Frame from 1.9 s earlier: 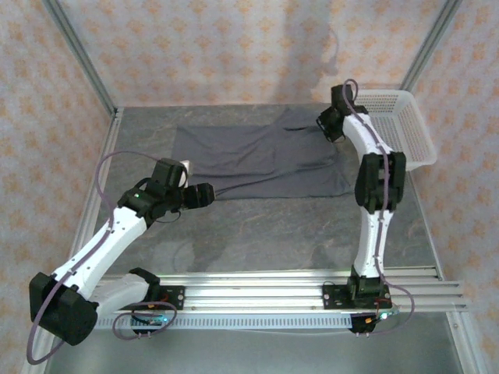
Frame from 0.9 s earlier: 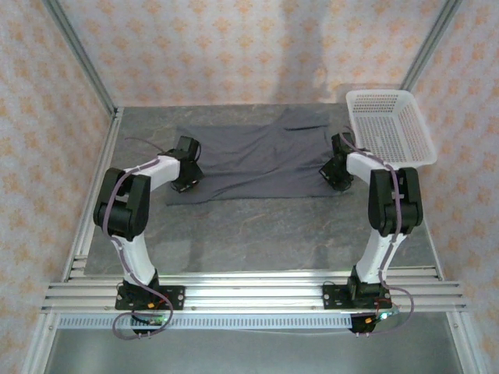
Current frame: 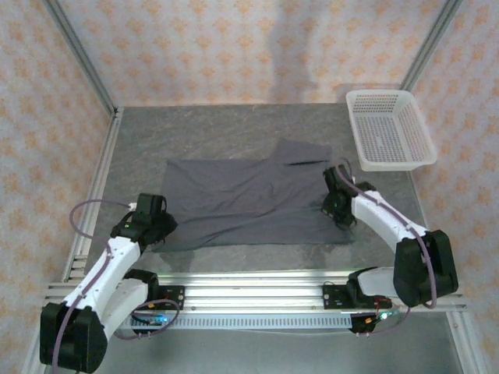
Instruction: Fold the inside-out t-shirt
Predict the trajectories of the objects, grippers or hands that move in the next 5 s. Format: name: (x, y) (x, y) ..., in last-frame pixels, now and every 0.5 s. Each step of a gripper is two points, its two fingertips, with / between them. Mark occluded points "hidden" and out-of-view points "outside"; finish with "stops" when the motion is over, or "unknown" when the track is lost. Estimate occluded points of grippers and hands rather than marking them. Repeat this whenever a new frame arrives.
robot's left gripper: (165, 226)/(170, 222) (164, 178)/(177, 170) (165, 180)/(178, 173) (164, 180)/(178, 173) (165, 176)/(179, 168) (165, 176)/(179, 169) stops
robot's right gripper: (333, 213)/(337, 215) (323, 145)/(334, 150) (323, 141)/(329, 143) (322, 146)/(334, 150) (323, 135)/(326, 135) (318, 132)/(332, 137) (320, 142)/(327, 144) (318, 144)/(329, 147) (321, 143)/(321, 143) (308, 112)/(318, 118) (324, 144)/(334, 148)

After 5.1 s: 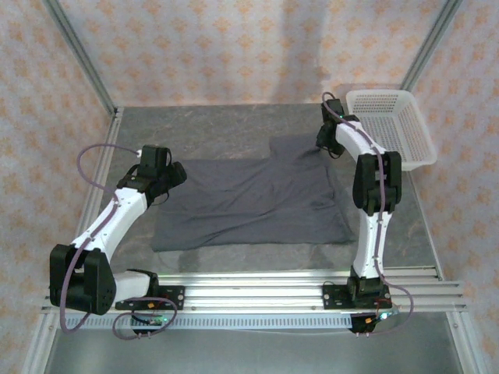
dark grey t-shirt: (257, 199) (257, 199) (257, 199) (257, 199) (257, 199) (257, 199) (257, 199) (256, 199) (255, 205) (255, 209) (255, 212)
robot's left gripper: (165, 179)/(179, 172) (182, 177)/(201, 170) (183, 177)/(203, 171) (161, 163)/(182, 153) (166, 149)/(178, 143) (168, 157)/(178, 151) (173, 158)/(173, 158) (164, 164)/(164, 164) (158, 178)/(158, 178) (151, 181)/(151, 181) (153, 219)/(157, 215)
robot's right gripper: (325, 144)/(334, 148) (319, 151)/(328, 155) (323, 154)/(327, 155) (325, 149)/(325, 149) (324, 149)/(324, 149) (325, 149)/(325, 149) (326, 149)/(326, 149) (330, 155)/(330, 155) (337, 164)/(337, 164) (342, 167)/(342, 167) (333, 200)/(341, 205)

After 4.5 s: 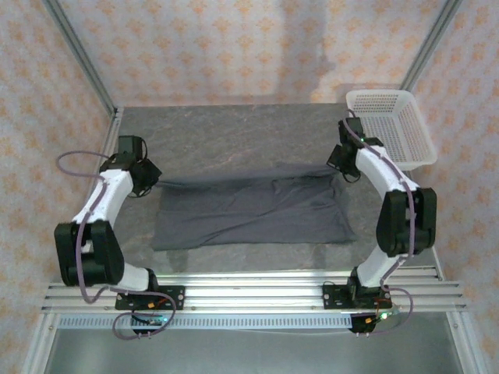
dark grey t-shirt: (255, 209) (255, 212) (255, 214) (255, 216) (254, 217) (253, 219) (253, 219) (253, 219) (253, 219) (252, 215) (246, 195)
robot's left gripper: (151, 181)/(151, 181) (153, 219)/(157, 216) (145, 192)/(156, 182) (161, 193)/(177, 184) (167, 189)/(183, 180) (174, 188)/(191, 180) (188, 185)/(205, 179) (189, 187)/(206, 181) (194, 191)/(194, 191) (199, 193)/(199, 193) (213, 139)/(213, 139)
robot's right gripper: (342, 166)/(342, 166) (333, 200)/(341, 205) (332, 162)/(344, 168) (323, 170)/(330, 173) (334, 173)/(334, 173) (333, 219)/(339, 224) (296, 192)/(306, 195) (288, 214)/(289, 215) (325, 191)/(326, 192) (329, 209)/(329, 209) (290, 220)/(290, 220)

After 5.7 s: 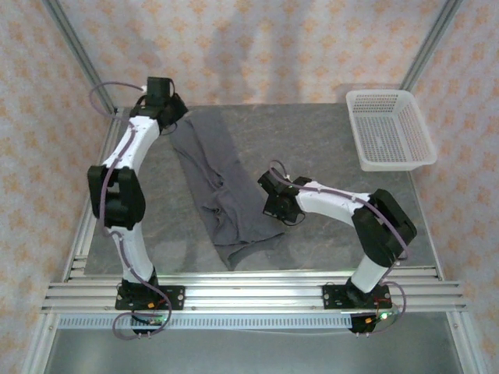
dark grey t-shirt: (224, 191) (220, 192) (220, 193) (219, 193) (218, 193) (218, 193) (218, 193) (218, 193) (216, 190) (214, 167) (215, 154)
robot's left gripper: (178, 110)/(178, 110) (200, 132)/(200, 132) (182, 141)/(186, 137) (178, 218)/(189, 209) (187, 271)/(199, 256) (192, 256)/(202, 242) (192, 255)/(198, 246) (193, 247)/(193, 247) (189, 248)/(189, 248) (175, 189)/(175, 189) (172, 145)/(172, 145)
robot's right gripper: (277, 213)/(277, 213) (257, 236)/(257, 236) (264, 227)/(272, 229) (255, 237)/(265, 239) (251, 242)/(254, 242) (253, 241)/(253, 241) (254, 241)/(254, 241) (255, 239)/(255, 239) (257, 232)/(257, 232) (246, 160)/(246, 160) (233, 116)/(233, 116)

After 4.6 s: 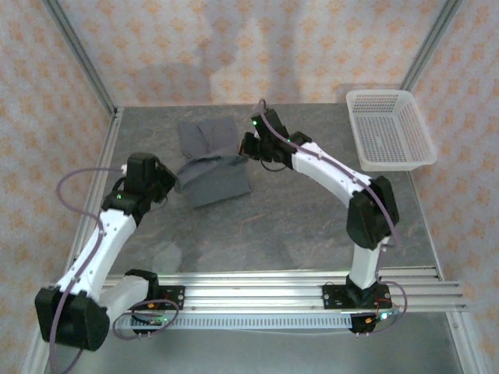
dark grey t-shirt: (214, 161) (216, 153) (213, 151) (221, 163) (238, 185) (251, 203) (250, 203) (252, 202) (259, 200) stops
robot's left gripper: (171, 176)/(171, 176) (173, 140)/(173, 140) (164, 140)/(173, 128) (182, 172)/(192, 161) (197, 196)/(203, 190) (189, 202)/(199, 194) (210, 189)/(221, 181) (229, 173)/(229, 173) (249, 160)/(254, 157) (249, 145)/(257, 139) (228, 138)/(237, 134)
robot's right gripper: (244, 148)/(244, 148) (231, 113)/(231, 113) (234, 111)/(247, 117) (239, 157)/(249, 160) (254, 185)/(254, 185) (270, 209)/(282, 211) (269, 177)/(280, 182) (280, 177)/(280, 177) (304, 180)/(307, 184) (299, 187)/(303, 192) (245, 179)/(245, 179)

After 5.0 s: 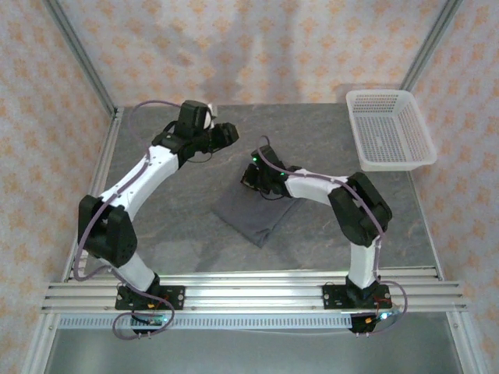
robot's left gripper: (228, 139)/(236, 134) (210, 140)/(218, 135) (216, 150)/(223, 146) (251, 173)/(251, 173) (277, 159)/(280, 158) (249, 179)/(253, 177) (212, 164)/(221, 157) (214, 185)/(225, 176) (219, 181)/(228, 172) (234, 169)/(234, 169) (240, 167)/(240, 167)
robot's right gripper: (245, 179)/(245, 179) (255, 171)/(255, 171) (296, 153)/(298, 154) (294, 191)/(294, 191) (312, 187)/(312, 187) (292, 167)/(292, 167) (281, 161)/(284, 162) (271, 158)/(287, 160) (266, 160)/(276, 162) (273, 162)/(289, 166) (281, 163)/(299, 168)

